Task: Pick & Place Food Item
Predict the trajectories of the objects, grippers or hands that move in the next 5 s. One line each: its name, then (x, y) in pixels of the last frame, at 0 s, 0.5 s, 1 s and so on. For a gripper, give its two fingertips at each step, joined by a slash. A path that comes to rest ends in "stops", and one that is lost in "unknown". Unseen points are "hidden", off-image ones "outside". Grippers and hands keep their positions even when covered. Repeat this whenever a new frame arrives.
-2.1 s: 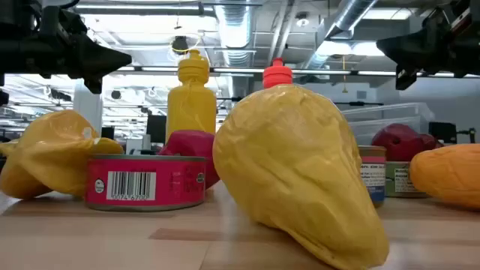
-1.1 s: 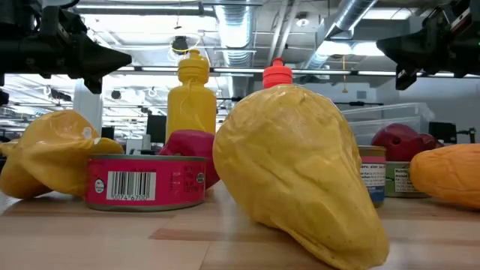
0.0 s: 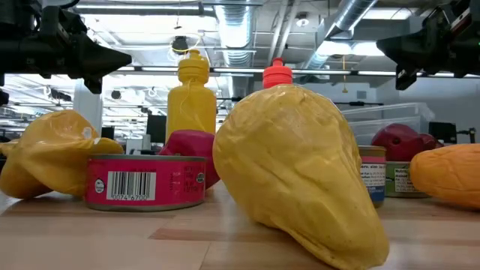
robot's left gripper: (130, 58)/(129, 58) (130, 58)/(129, 58) (130, 58)/(129, 58) (130, 58)/(129, 58) (129, 56)/(129, 55) (129, 50)/(129, 50) (129, 44)/(129, 44) stops
robot's right gripper: (375, 47)/(375, 47) (375, 47)/(375, 47) (375, 47)/(375, 47) (375, 47)/(375, 47) (375, 46)/(375, 46) (377, 36)/(377, 37) (377, 29)/(370, 43) (354, 25)/(352, 38) (305, 46)/(304, 56) (273, 46)/(269, 62) (267, 52)/(263, 69)

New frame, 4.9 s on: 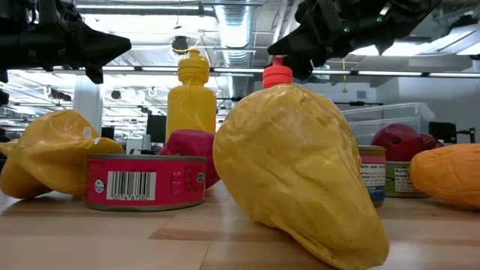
red plastic bottle: (278, 127) (278, 127) (278, 127) (278, 127) (278, 128) (278, 128) (280, 92) (323, 79) (346, 92) (355, 116) (353, 124)
robot's right gripper: (267, 52)/(263, 70) (269, 53)/(264, 71) (268, 57)/(262, 75) (265, 62)/(260, 79) (263, 68)/(261, 75) (262, 66)/(262, 69) (282, 29)/(281, 32) (330, 38)/(332, 40) (346, 53)/(348, 55) (345, 82)/(348, 83) (337, 103)/(340, 103)

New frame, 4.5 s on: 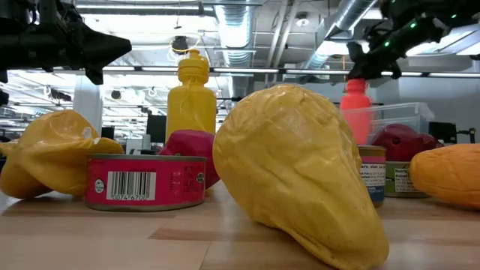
red plastic bottle: (355, 116) (353, 124) (351, 132) stops
yellow plastic bottle: (191, 126) (191, 126) (191, 126) (191, 126) (191, 126) (191, 126) (191, 126) (191, 126) (191, 126) (191, 126) (209, 110)
robot's right gripper: (345, 82)/(348, 83) (337, 103)/(340, 103) (333, 109)/(336, 109) (333, 109)/(336, 109) (330, 109)/(340, 110) (329, 72)/(338, 75) (278, 32)/(277, 42) (221, 46)/(224, 59) (189, 37)/(190, 58) (185, 47)/(185, 62) (185, 55)/(186, 65)

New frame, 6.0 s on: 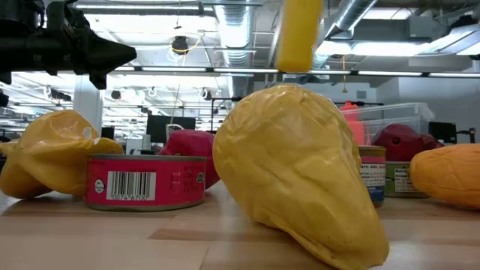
yellow plastic bottle: (299, 25) (372, 66) (386, 100) (387, 121) (386, 132) stops
robot's left gripper: (135, 54)/(134, 52) (135, 54)/(134, 51) (135, 54)/(134, 51) (135, 54)/(134, 51) (135, 54)/(134, 51) (135, 54)/(134, 51) (135, 50)/(134, 47) (132, 33)/(129, 24) (137, 35)/(123, 7) (58, 17)/outside outside
robot's right gripper: outside (373, 27)/(375, 27) (379, 64)/(382, 64) (376, 85)/(380, 85) (380, 101)/(384, 101) (374, 103)/(377, 103) (370, 102)/(381, 103) (363, 77)/(378, 79) (355, 71)/(369, 74) (349, 67)/(361, 71) (348, 65)/(360, 70)

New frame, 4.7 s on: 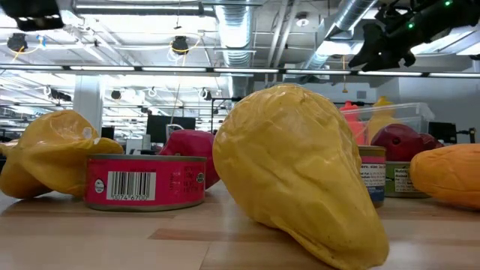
robot's left gripper: (25, 14)/outside outside outside outside outside outside outside outside outside (10, 20)/(5, 14) (29, 22)/(25, 16)
robot's right gripper: (348, 66)/(360, 70) (348, 65)/(360, 70) (348, 66)/(360, 70) (347, 65)/(358, 70) (347, 65)/(358, 70) (346, 65)/(357, 70) (346, 65)/(357, 70) (346, 65)/(357, 70) (334, 71)/(343, 77) (290, 51)/(294, 61) (219, 44)/(222, 56)

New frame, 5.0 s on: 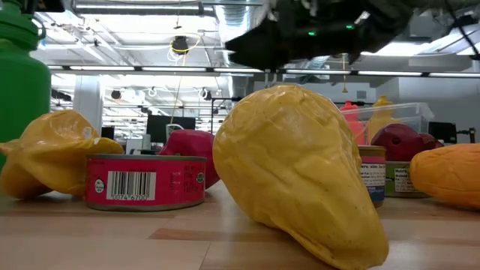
green plastic bottle: (12, 102) (16, 104) (19, 106) (21, 106) (21, 106) (21, 106) (21, 106) (31, 106) (31, 106) (63, 83) (88, 64)
robot's left gripper: (29, 22)/(25, 16) (30, 20)/(26, 14) (27, 13)/(23, 6) (30, 14)/(26, 7) (36, 16)/(32, 10) (7, 49)/(5, 45) (10, 52)/(10, 52) (24, 46)/(24, 46) (24, 46)/(24, 46) (16, 41)/(16, 41) (25, 15)/(25, 15)
robot's right gripper: (219, 44)/(222, 56) outside/(128, 28) outside/(55, 29) outside/(29, 28) outside/(27, 21) outside/(27, 25) outside/(30, 29) (3, 0)/(28, 31) (6, 1)/(24, 24) (38, 6)/(47, 29) outside/(106, 6)

